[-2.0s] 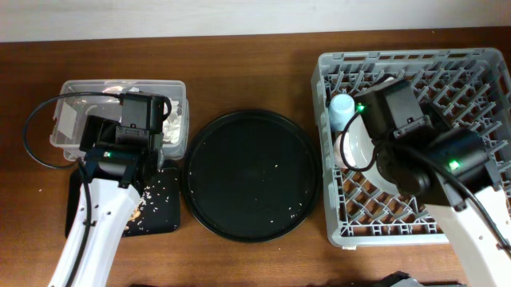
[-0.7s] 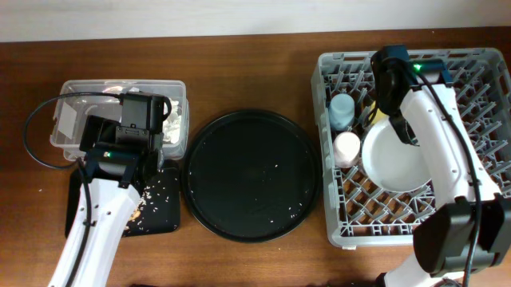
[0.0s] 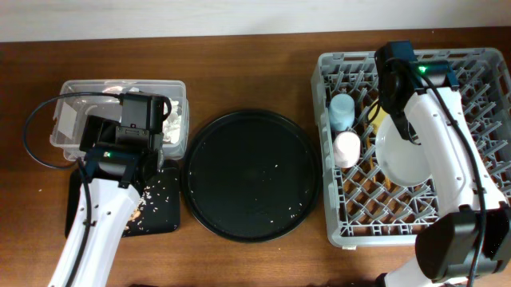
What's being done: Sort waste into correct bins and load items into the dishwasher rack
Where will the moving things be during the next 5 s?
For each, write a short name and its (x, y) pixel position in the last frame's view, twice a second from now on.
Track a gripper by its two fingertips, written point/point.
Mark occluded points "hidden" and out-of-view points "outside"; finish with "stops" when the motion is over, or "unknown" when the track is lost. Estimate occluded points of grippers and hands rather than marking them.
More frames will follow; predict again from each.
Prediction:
grey plate: (407, 148) (400, 164) stops
robot's right gripper: (436, 124)/(437, 124) (400, 132)/(440, 113) (347, 95)/(389, 80) (338, 97)/(376, 81) (346, 96)/(388, 77) (426, 178)/(503, 150) (375, 183)/(431, 167) (348, 175)/(390, 163) (346, 180)/(386, 169) stops

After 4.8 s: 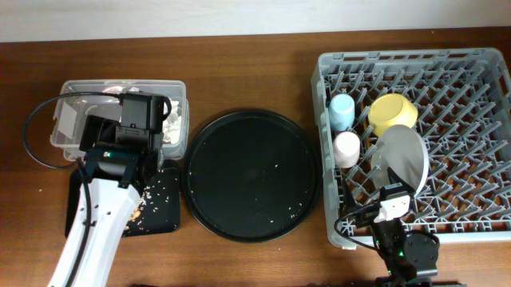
robot's left gripper: (90, 131)/(137, 141) (45, 148)/(106, 144) (11, 237)/(81, 223) (25, 248)/(92, 240) (128, 153)/(183, 177) (150, 164)/(197, 186) (132, 173)/(178, 177) (117, 182)/(159, 176) (126, 184)/(170, 181) stops

